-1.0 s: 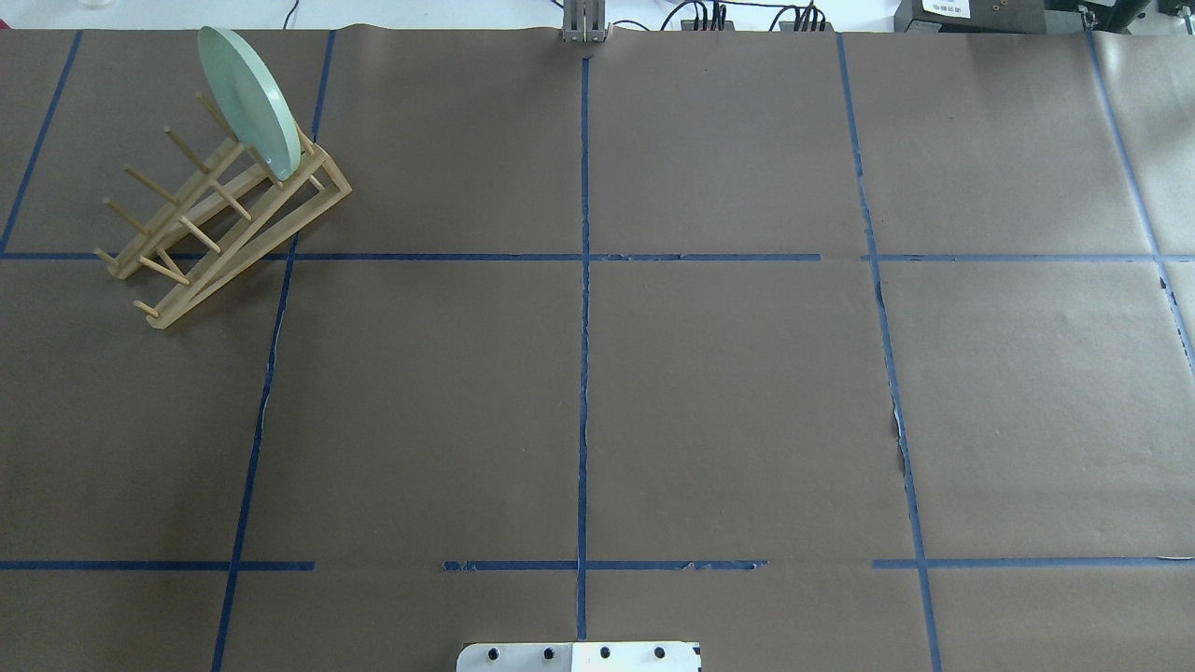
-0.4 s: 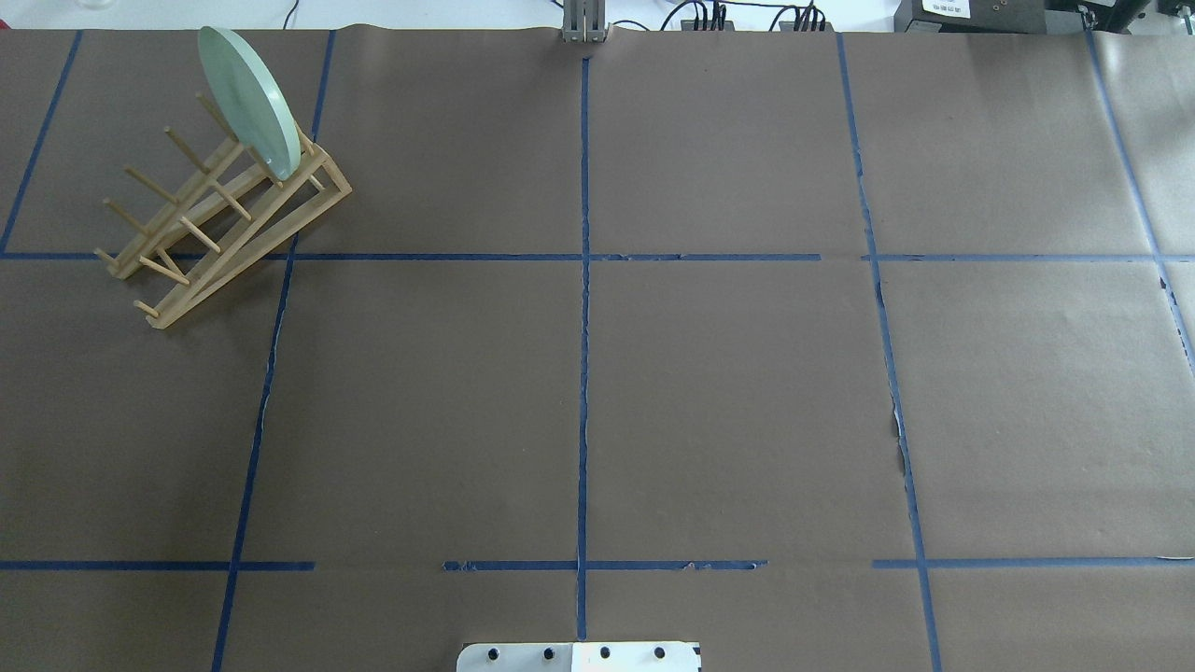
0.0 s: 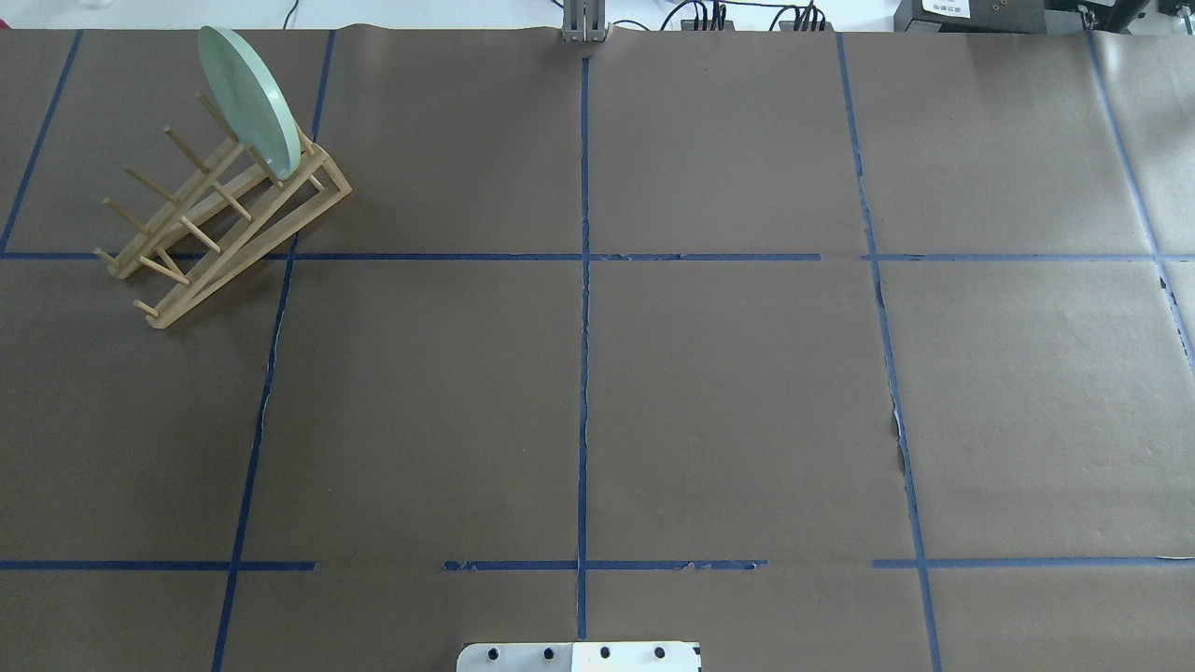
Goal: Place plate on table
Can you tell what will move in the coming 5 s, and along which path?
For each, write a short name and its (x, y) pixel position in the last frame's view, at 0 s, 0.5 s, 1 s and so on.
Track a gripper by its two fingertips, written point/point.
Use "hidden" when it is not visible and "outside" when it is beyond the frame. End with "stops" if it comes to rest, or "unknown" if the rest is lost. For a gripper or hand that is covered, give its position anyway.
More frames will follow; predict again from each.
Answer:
pale green plate: (250, 103) (250, 103) (250, 103) (250, 103) (248, 99) (238, 80) (228, 42) (323, 99) (381, 212) (396, 334) (409, 390)
robot's left gripper: outside outside (85, 49)/(133, 4) (206, 56)/outside (225, 53)/outside (239, 24)/(240, 20) outside outside (449, 185)/(451, 183) (466, 316)/(468, 316) (472, 367)/(477, 366)

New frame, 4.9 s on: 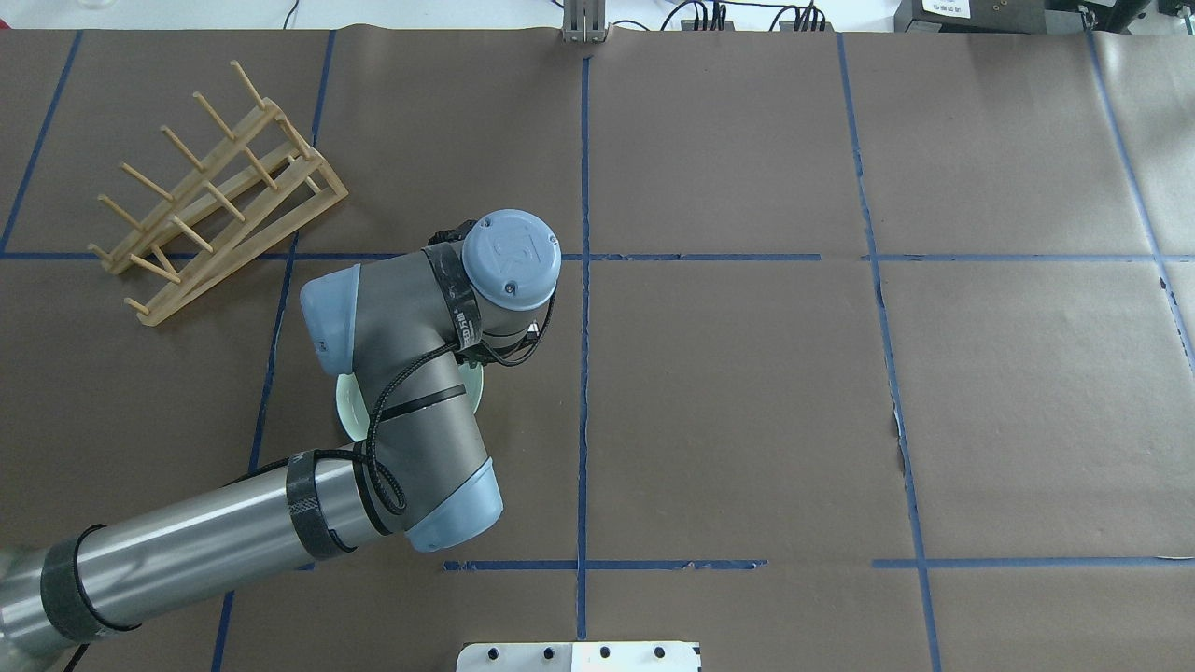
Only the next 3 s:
robot's left gripper: (474, 363)/(478, 362) (413, 316)/(478, 308) (147, 102)/(229, 121) outside outside outside outside

